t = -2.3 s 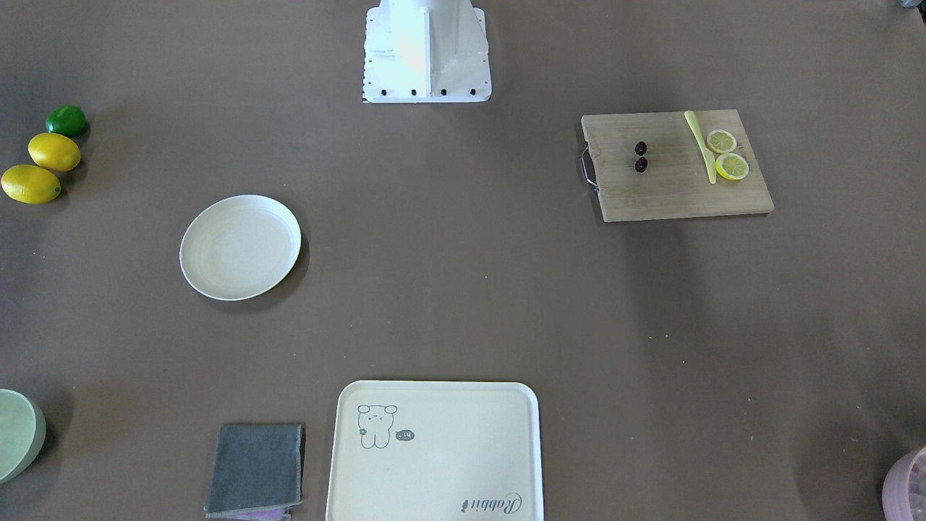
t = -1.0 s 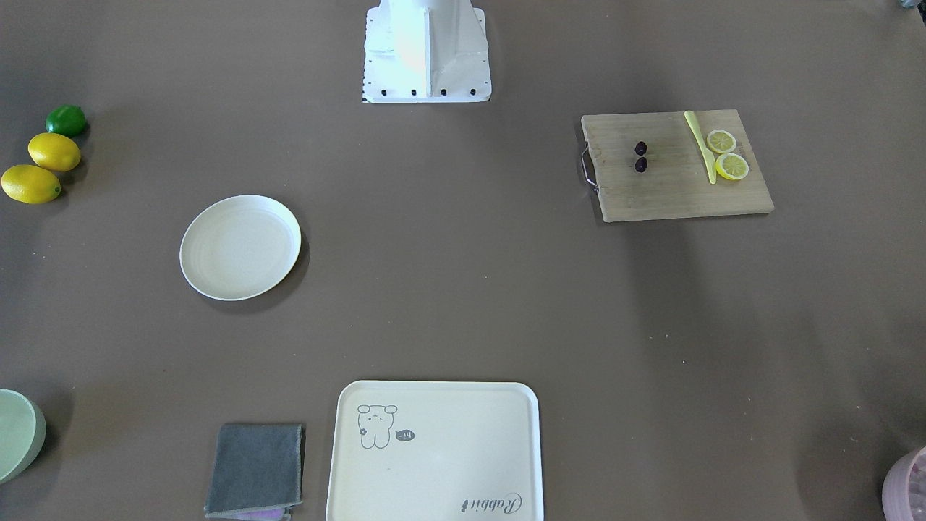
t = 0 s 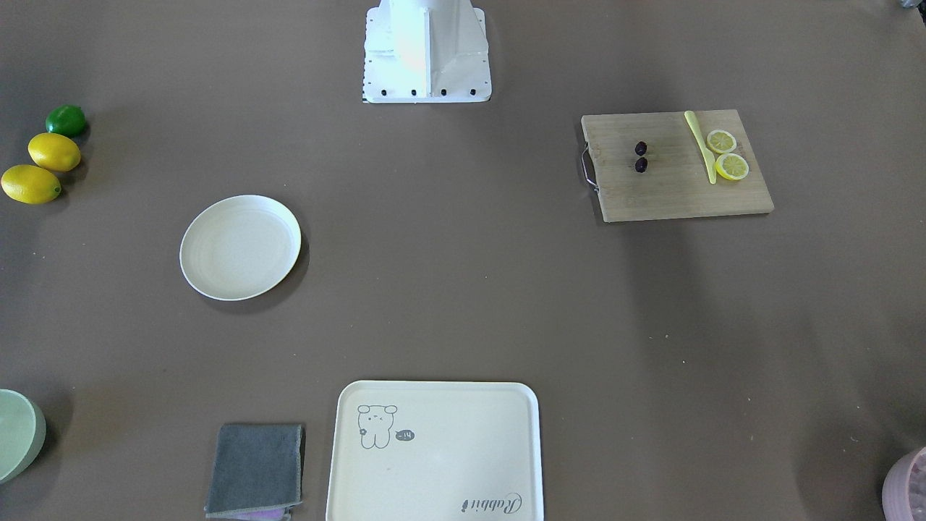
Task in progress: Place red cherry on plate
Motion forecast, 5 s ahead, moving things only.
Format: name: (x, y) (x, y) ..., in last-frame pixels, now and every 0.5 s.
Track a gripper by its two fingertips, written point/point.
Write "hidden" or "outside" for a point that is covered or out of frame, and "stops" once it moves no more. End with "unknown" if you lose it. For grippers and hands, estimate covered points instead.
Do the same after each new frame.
white round plate: (240, 247) (240, 247) (240, 247) (240, 247) (240, 247) (240, 248) (239, 248) (239, 249) (272, 251) (315, 244) (363, 229)
robot's left gripper: outside outside outside outside outside outside outside outside outside (905, 162)/(856, 154) (765, 160)/(720, 154)
robot's right gripper: outside outside outside outside (125, 259)/(79, 273) (177, 260)/(137, 271) (191, 257)/(160, 266) (188, 258)/(180, 260) (205, 258)/(204, 259) (287, 244)/(285, 244) (353, 225)/(351, 226)

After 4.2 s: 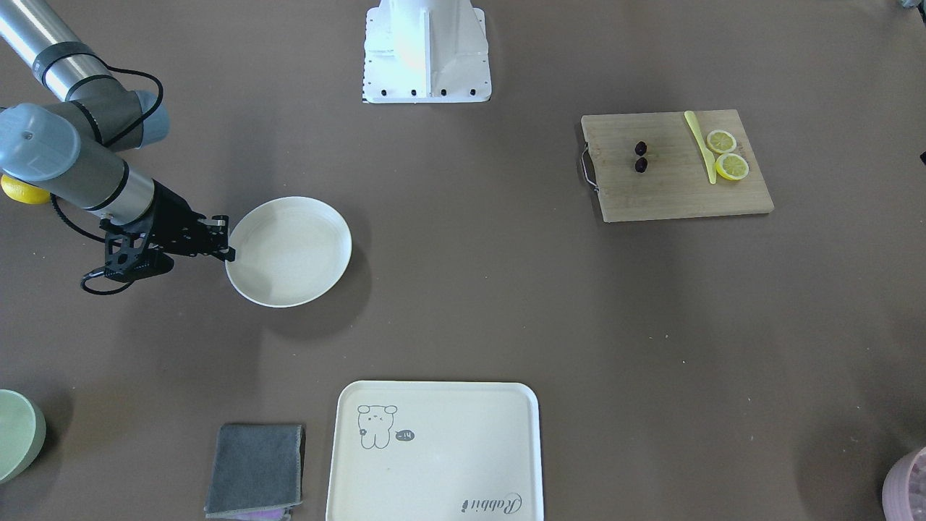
white round plate: (288, 252) (336, 237) (384, 223) (431, 208) stops
pair of dark red cherries: (641, 156) (641, 156) (641, 156) (641, 156) (641, 156) (640, 156) (639, 156) (617, 154) (588, 154) (500, 171) (451, 184)
robot's left gripper: outside (835, 157)/(789, 150) (722, 163)/(678, 158) (666, 178)/(624, 172) (660, 177)/(622, 171) (655, 169)/(619, 164) (643, 158)/(634, 157) (637, 154)/(633, 153) (594, 157)/(590, 156) (496, 170)/(492, 170) (440, 194)/(436, 194)
robot's right gripper: (234, 256)/(233, 257) (324, 235)/(322, 235) (367, 220)/(365, 220) (380, 213)/(378, 213) (393, 212)/(379, 215) (407, 205)/(367, 215) (410, 204)/(367, 214) (411, 203)/(368, 213) (363, 206)/(320, 216) (259, 220)/(213, 233) (193, 203)/(145, 219)

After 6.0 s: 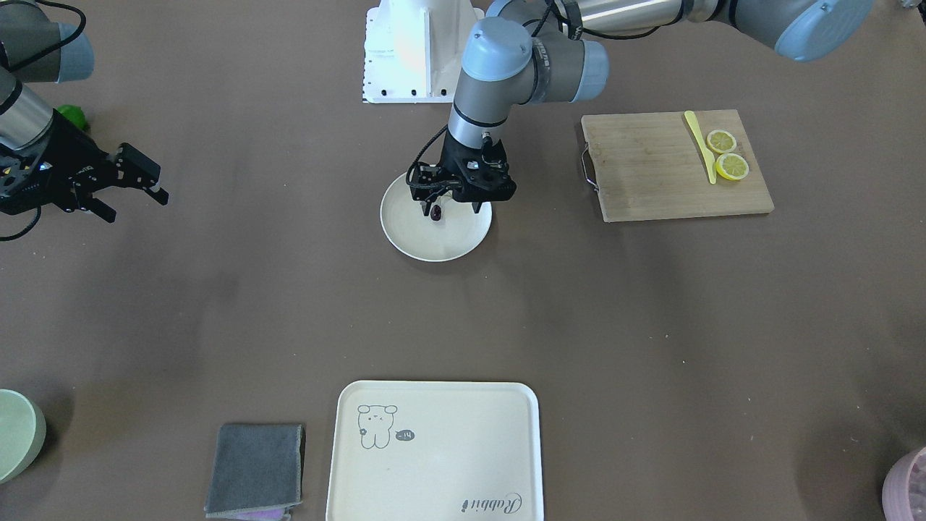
robot's left gripper: (492, 216)/(443, 218) (649, 215)/(591, 213) (912, 228)/(841, 214) outside outside outside outside stops
robot's right gripper: (157, 201)/(108, 218) (121, 187)/(72, 206) (4, 195)/outside outside outside stops

